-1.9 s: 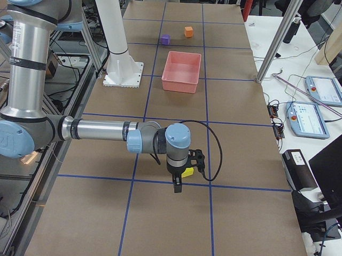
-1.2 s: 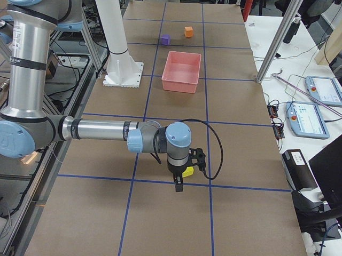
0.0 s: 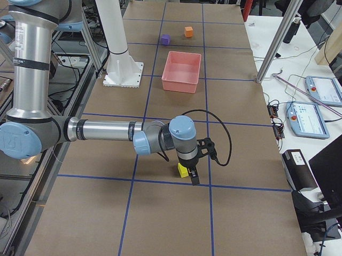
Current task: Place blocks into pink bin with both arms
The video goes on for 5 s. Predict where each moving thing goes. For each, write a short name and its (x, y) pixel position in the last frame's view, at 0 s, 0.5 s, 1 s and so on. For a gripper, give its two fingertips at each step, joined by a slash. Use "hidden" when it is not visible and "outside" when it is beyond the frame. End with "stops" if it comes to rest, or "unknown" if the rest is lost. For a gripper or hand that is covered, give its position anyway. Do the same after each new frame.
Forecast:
orange block: (189, 31) (189, 31) (189, 31) (189, 31) (189, 31) (190, 31) (192, 31) (186, 40) (177, 54) (173, 67) (172, 73)
robot's left gripper: outside (199, 8)/(196, 10) (195, 22)/(194, 26) (191, 30)/(192, 35) (189, 31)/(189, 36) (189, 33)/(189, 37) (191, 33)/(191, 36) (190, 42)/(189, 44) (177, 55)/(175, 56) (182, 46)/(178, 49) (202, 22)/(196, 26)
robot's right gripper: (189, 165)/(195, 182) (189, 166)/(195, 184) (189, 166)/(194, 184) (189, 166)/(195, 184) (189, 166)/(194, 184) (188, 166)/(194, 184) (188, 165)/(194, 183) (189, 159)/(194, 177) (190, 154)/(194, 172) (191, 148)/(195, 164) (186, 149)/(190, 164)

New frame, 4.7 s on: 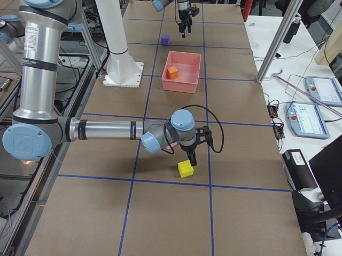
yellow block: (185, 169) (185, 169) (185, 169) (185, 169) (186, 166) (194, 145) (203, 123) (202, 105) (195, 90) (188, 76) (187, 78)
robot's left gripper: (191, 35)/(185, 40) (208, 14)/(201, 18) (208, 11)/(201, 15) (208, 11)/(201, 15) (208, 11)/(201, 15) (208, 11)/(201, 14) (207, 11)/(201, 15) (208, 11)/(202, 15) (209, 12)/(203, 16) (208, 15)/(202, 18) (203, 21)/(199, 24)
robot's right gripper: (189, 147)/(194, 163) (184, 152)/(188, 168) (182, 159)/(188, 174) (181, 160)/(187, 175) (185, 163)/(190, 178) (191, 159)/(194, 168) (205, 128)/(206, 137) (210, 84)/(210, 93) (202, 60)/(201, 68) (189, 59)/(188, 69) (190, 62)/(188, 72)

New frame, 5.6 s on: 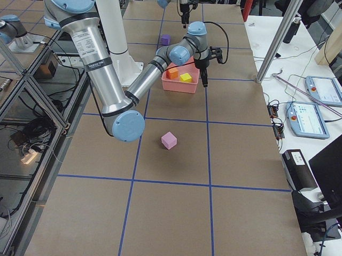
purple block: (165, 39) (165, 39) (165, 39) (165, 39) (167, 41) (171, 44) (175, 48) (180, 57) (185, 66) stops
robot's left gripper: (188, 27)/(186, 31) (178, 31)/(174, 36) (172, 36)/(168, 40) (167, 40)/(164, 45) (167, 43)/(165, 46) (169, 45)/(167, 47) (175, 51)/(174, 52) (183, 48)/(181, 50) (194, 34)/(190, 39) (197, 29)/(193, 34) (197, 29)/(193, 34)
robot's right gripper: (204, 76)/(206, 87) (206, 95)/(210, 108) (204, 108)/(209, 122) (203, 112)/(208, 127) (202, 114)/(207, 128) (199, 117)/(204, 132) (197, 124)/(202, 138) (197, 124)/(202, 139) (185, 124)/(192, 137) (173, 129)/(181, 140) (164, 132)/(173, 143)

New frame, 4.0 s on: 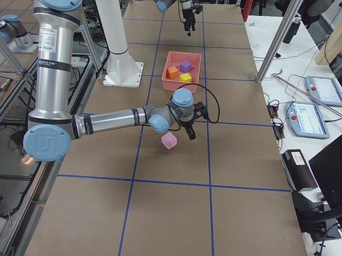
pink block: (169, 140) (169, 140) (169, 140) (169, 140) (181, 114) (190, 92) (189, 82) (189, 73) (189, 68) hidden hidden
robot's left gripper: (194, 34)/(190, 38) (197, 29)/(193, 34) (197, 29)/(193, 34) (197, 29)/(193, 34) (197, 29)/(193, 34) (197, 29)/(192, 34) (197, 30)/(192, 34) (196, 30)/(192, 35) (196, 30)/(192, 35) (196, 29)/(192, 34) (201, 16)/(196, 21)
robot's right gripper: (185, 124)/(191, 138) (172, 129)/(180, 140) (164, 132)/(173, 143) (167, 137)/(173, 144) (176, 119)/(181, 126) (192, 80)/(193, 89) (190, 56)/(190, 65) (179, 54)/(179, 65) (177, 57)/(176, 69) (188, 65)/(188, 76) (200, 89)/(203, 100)

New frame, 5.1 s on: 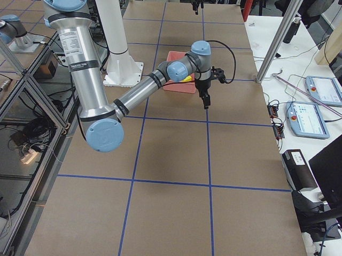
robot's left gripper: (203, 11)/(197, 17) outside/(198, 4) outside/(193, 1) outside/(190, 1) outside/(191, 1) outside/(190, 1) stops
robot's right gripper: (202, 99)/(207, 110) (201, 137)/(209, 151) (177, 168)/(181, 187) (172, 172)/(175, 191) stops

